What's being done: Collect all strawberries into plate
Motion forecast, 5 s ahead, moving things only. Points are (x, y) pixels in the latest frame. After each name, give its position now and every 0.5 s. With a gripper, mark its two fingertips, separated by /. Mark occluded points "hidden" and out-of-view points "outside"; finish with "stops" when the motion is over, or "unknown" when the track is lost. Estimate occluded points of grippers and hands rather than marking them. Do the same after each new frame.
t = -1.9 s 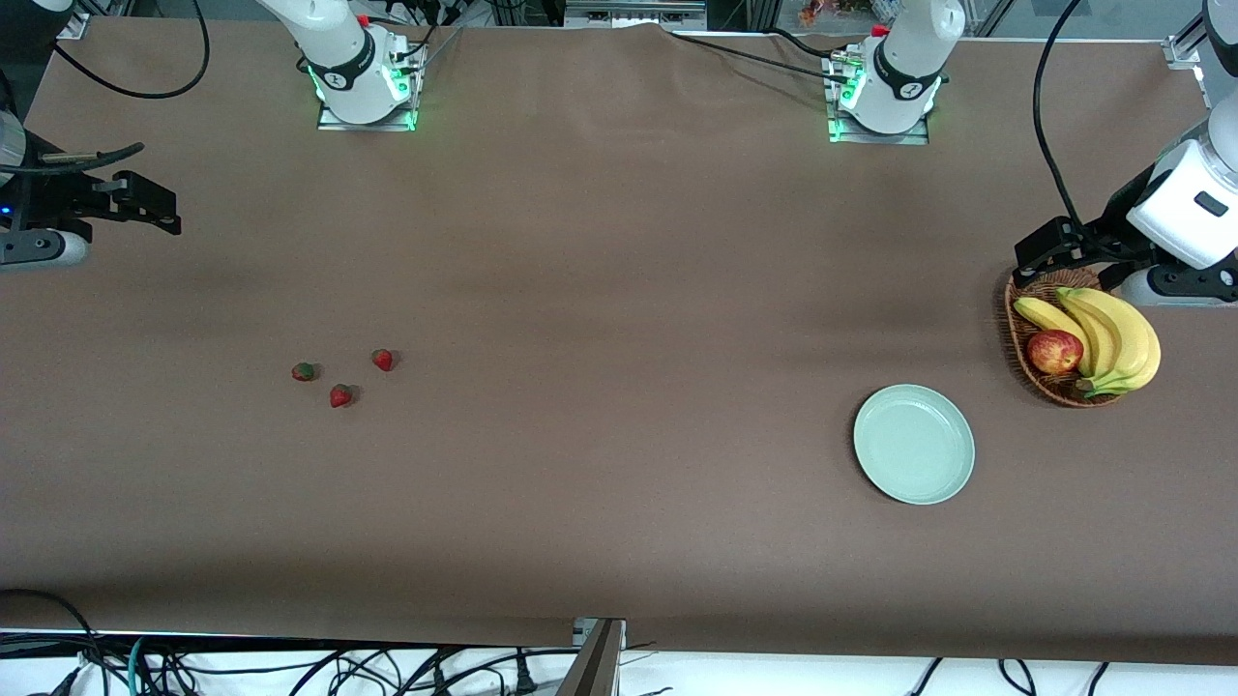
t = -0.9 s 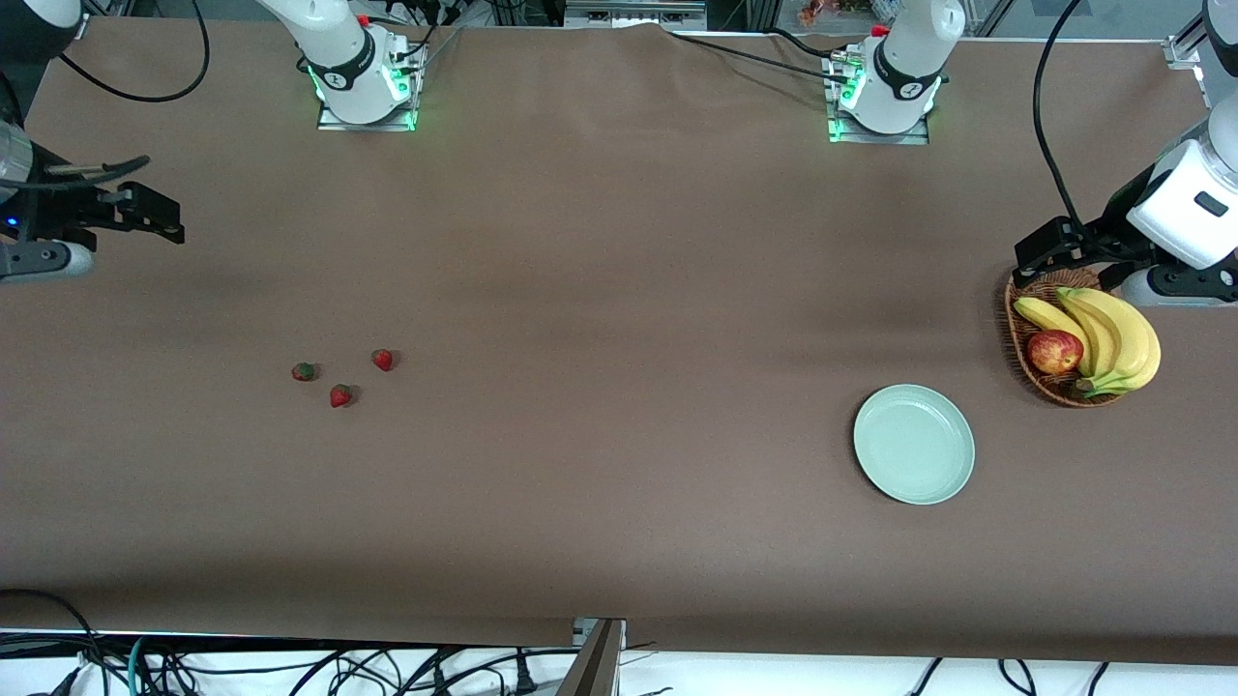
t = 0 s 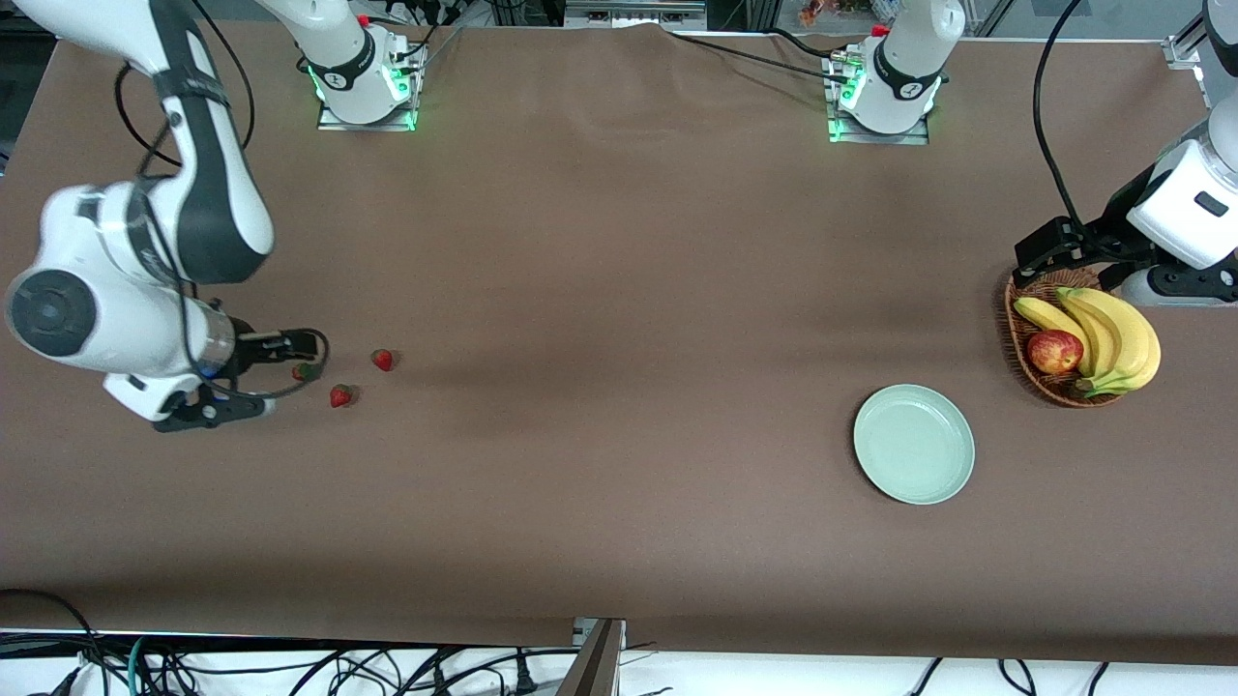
red strawberry: (383, 360) hidden hidden (383, 360) (383, 360) (390, 362) (428, 374) (601, 348) hidden (704, 354) (704, 354)
robot's right gripper: (248, 366)/(310, 356) (323, 367)/(377, 365) (349, 358)/(399, 356) (352, 360)/(402, 357) (355, 359)/(403, 356) (372, 358)/(389, 357) (426, 371)/(443, 371) (597, 345)/(614, 348) (678, 340)/(695, 341) (670, 348)/(708, 350) (537, 409)/(592, 416)

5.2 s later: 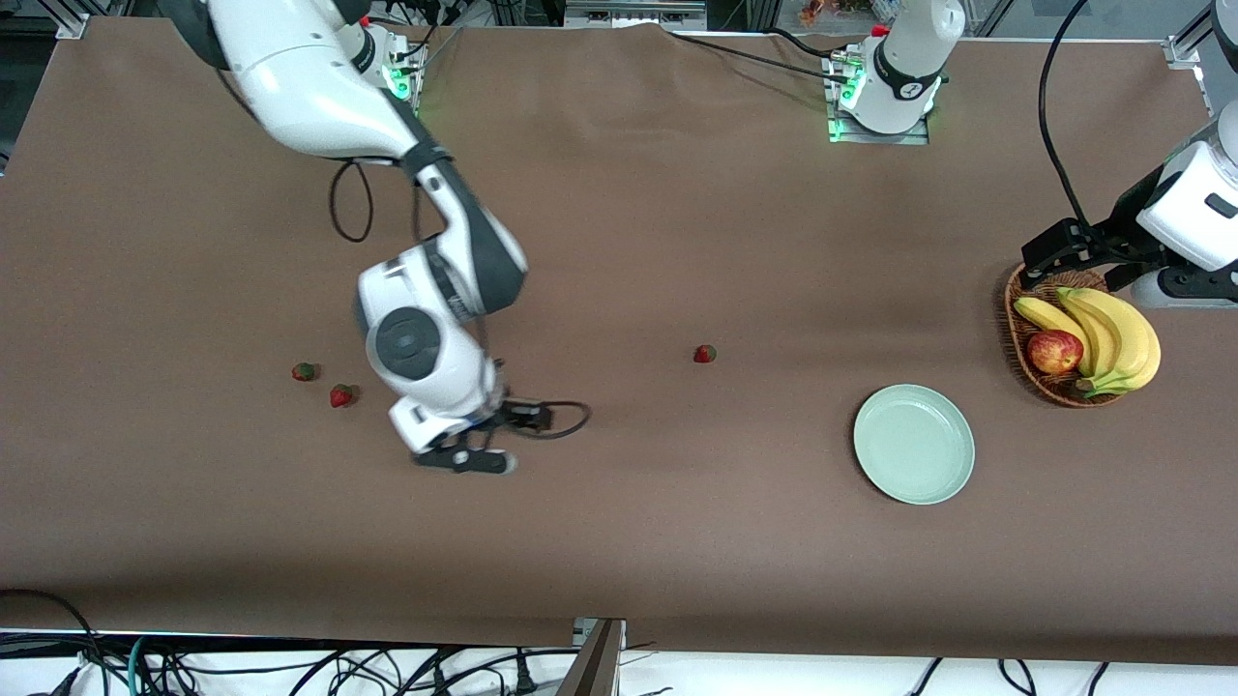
robot's left gripper: (1024, 282)/(1103, 282) (1024, 289)/(1101, 289) (1026, 291)/(1103, 290) (1012, 297)/(1087, 297) (922, 318)/(990, 318) (785, 390)/(841, 380) (691, 386)/(741, 373) (691, 369)/(739, 357) (679, 356)/(723, 344) (692, 352)/(709, 348) (699, 360)/(716, 355)
robot's right gripper: (474, 422)/(530, 428) (348, 415)/(404, 422) (315, 412)/(370, 415) (301, 417)/(354, 416) (310, 404)/(361, 402) (316, 399)/(364, 397) (334, 399)/(353, 398) (337, 400)/(355, 399) (412, 401)/(429, 402) (528, 376)/(546, 380) (600, 367)/(617, 373)

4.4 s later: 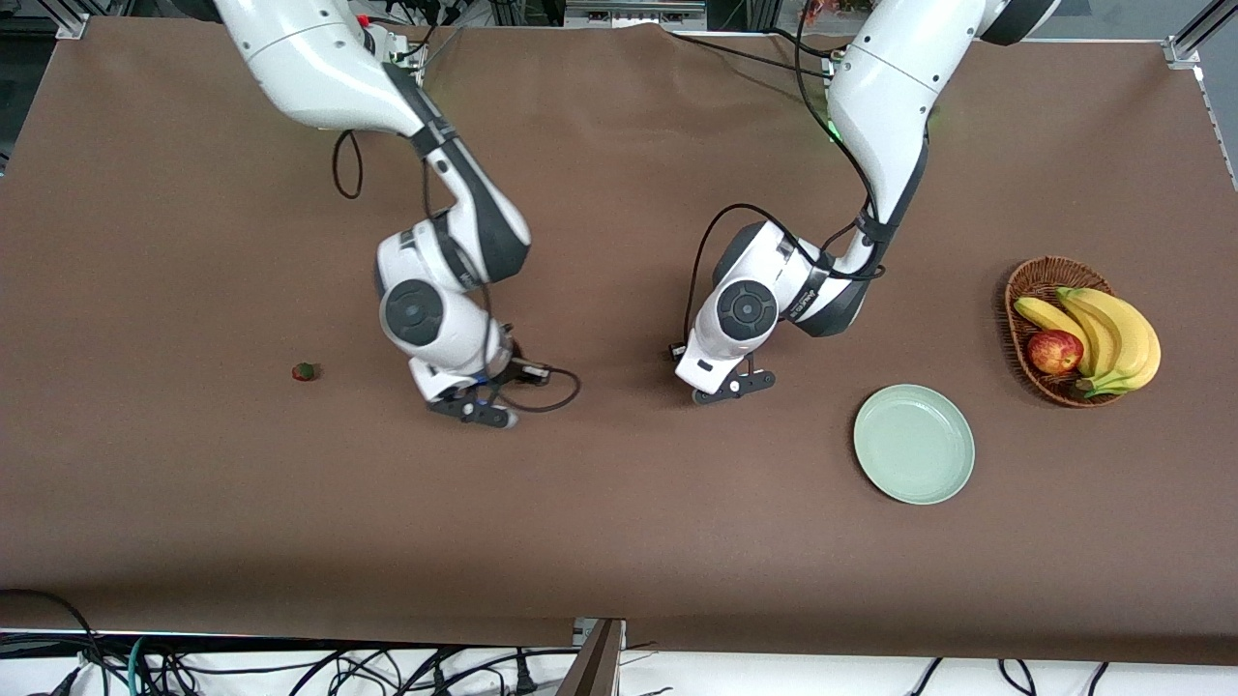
red strawberry: hidden hidden hidden (668, 365) (701, 379) (706, 383) (706, 383) hidden hidden hidden hidden
robot's left gripper: (692, 352)/(709, 348) (695, 356)/(713, 352) (775, 396)/(794, 393) (901, 430)/(920, 431) (885, 437)/(928, 445) (800, 431)/(853, 434) (700, 393)/(751, 388) (666, 376)/(715, 369) (676, 388)/(724, 380) (690, 392)/(715, 389) (718, 405)/(735, 403)
robot's right gripper: (515, 378)/(533, 382) (595, 368)/(611, 374) (631, 363)/(646, 369) (657, 357)/(676, 364) (614, 374)/(661, 388) (434, 412)/(490, 412) (275, 409)/(330, 403) (261, 382)/(313, 380) (270, 372)/(320, 370) (270, 377)/(318, 375) (285, 376)/(310, 375)

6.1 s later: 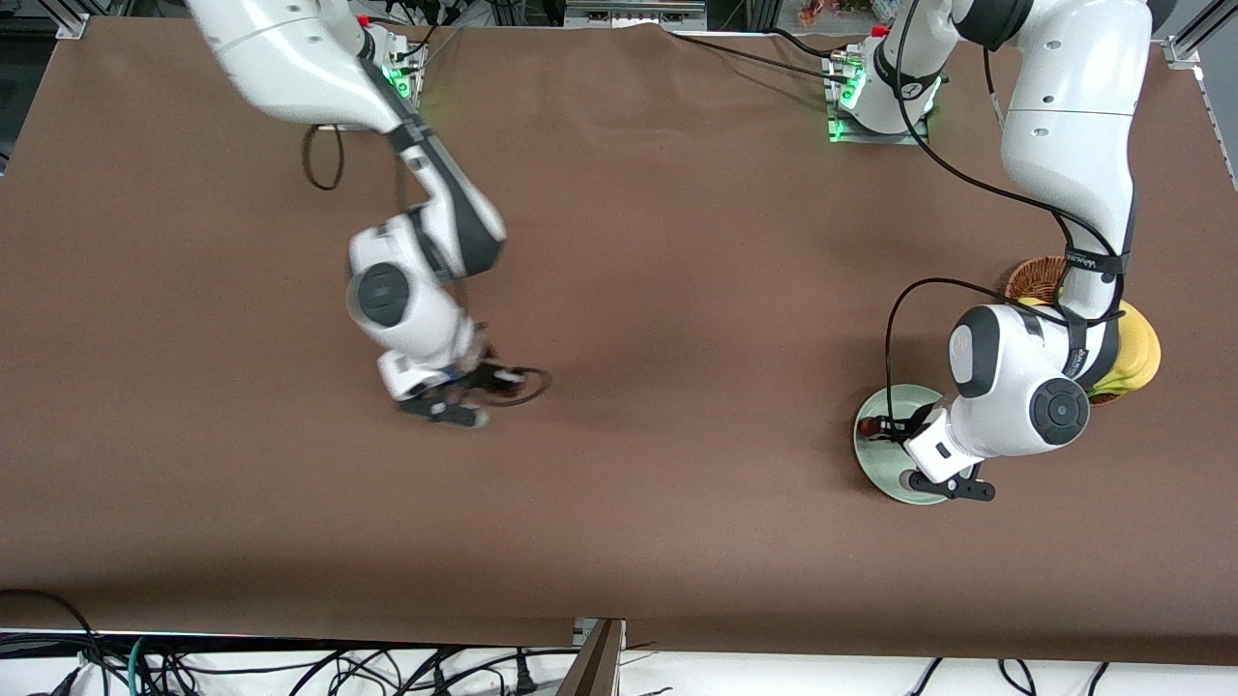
robot's left gripper: (872, 435)/(904, 440) (860, 443)/(912, 450) (846, 439)/(898, 443) (773, 421)/(824, 418) (664, 372)/(714, 360) (641, 366)/(686, 352) (660, 370)/(685, 362) (664, 368)/(682, 362) (700, 379)/(716, 373) (825, 419)/(845, 418) (920, 439)/(940, 441)
robot's right gripper: (492, 390)/(510, 394) (631, 367)/(647, 372) (653, 359)/(684, 366) (552, 409)/(605, 411) (344, 407)/(405, 400) (188, 342)/(264, 337) (72, 269)/(151, 275) (66, 252)/(146, 254) (74, 256)/(153, 257) stops

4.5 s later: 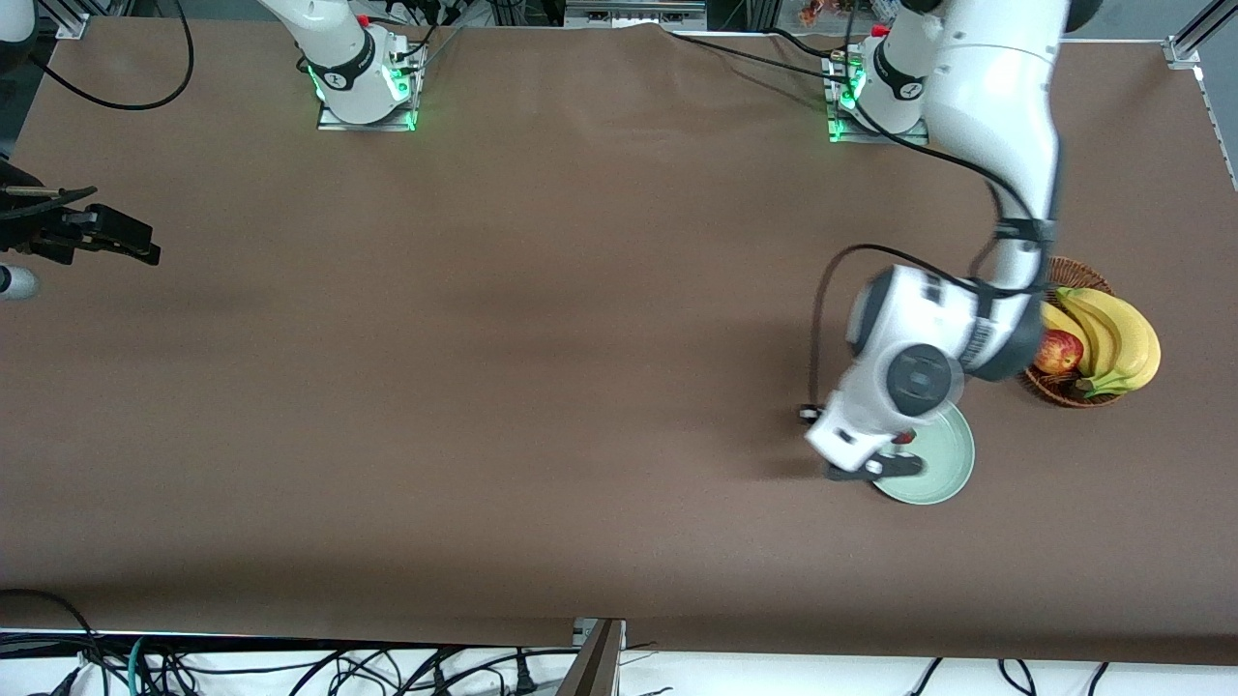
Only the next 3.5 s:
robot's left gripper: (828, 420)/(848, 419) (920, 439)/(940, 441) (916, 444)/(951, 449) (910, 441)/(967, 451) (952, 362)/(1019, 374) (993, 290)/(1069, 296) (1004, 269)/(1078, 273) (981, 259)/(1054, 261)

